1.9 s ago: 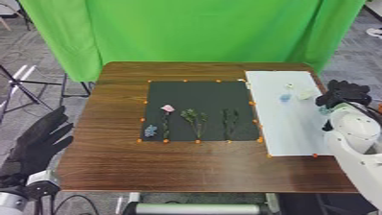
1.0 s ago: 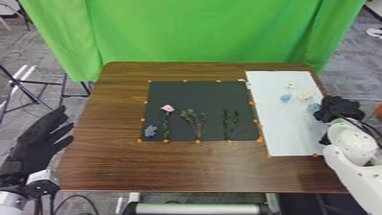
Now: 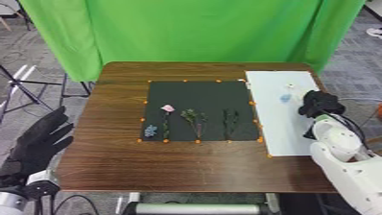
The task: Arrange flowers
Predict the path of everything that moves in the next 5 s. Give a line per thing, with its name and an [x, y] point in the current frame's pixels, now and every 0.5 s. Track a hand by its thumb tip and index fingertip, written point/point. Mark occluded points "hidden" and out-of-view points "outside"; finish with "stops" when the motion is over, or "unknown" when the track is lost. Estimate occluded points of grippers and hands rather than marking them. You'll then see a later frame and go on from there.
pale teal rose head: hidden [232, 86] [203, 90] [187, 100] [187, 105] [187, 107] [187, 110] [187, 112] stops
right hand: [300, 112]/[305, 100] [250, 97]/[253, 85] [202, 95]/[202, 83] [187, 105]/[186, 93] [187, 109]/[186, 97] [189, 108]/[187, 94] [190, 107]/[187, 91] [192, 105]/[188, 88] [233, 102]/[234, 83] [283, 99]/[292, 79] [261, 98]/[266, 82]

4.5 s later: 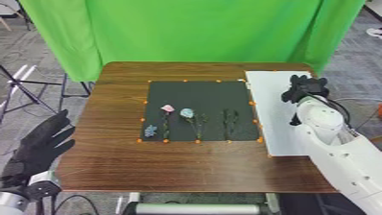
light blue flower head: hidden hidden [230, 93] [211, 100] [204, 109] [202, 110] [204, 113] stops
right hand: [283, 99]/[292, 79] [261, 98]/[266, 82] [239, 98]/[239, 84] [211, 105]/[209, 93] [205, 114]/[202, 102] [203, 115]/[201, 102] [223, 103]/[225, 87] [259, 92]/[267, 72] [294, 98]/[304, 81] [289, 99]/[294, 88] [255, 99]/[257, 88]

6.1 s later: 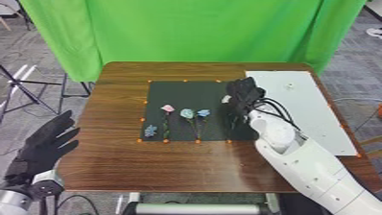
right hand: [229, 105]/[228, 91] [232, 102]/[232, 87] [258, 93]/[262, 72] [273, 96]/[277, 81] [278, 98]/[283, 82] [283, 100]/[290, 83] [284, 101]/[291, 86] [280, 100]/[283, 89] [266, 106]/[267, 95] [254, 113]/[253, 102] [245, 119]/[245, 108]

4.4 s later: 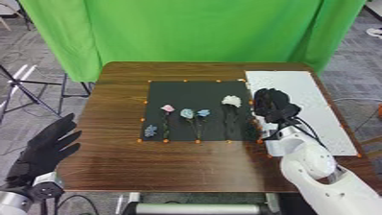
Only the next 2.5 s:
left hand: [80, 145]/[81, 132] [80, 145]/[81, 132] [80, 145]/[81, 132] [79, 145]/[81, 131] [78, 138]/[78, 124] [88, 126]/[83, 110]
right hand: [255, 112]/[255, 101] [246, 118]/[245, 107] [242, 121]/[242, 110] [243, 122]/[240, 114] [265, 101]/[260, 79] [261, 106]/[266, 93]

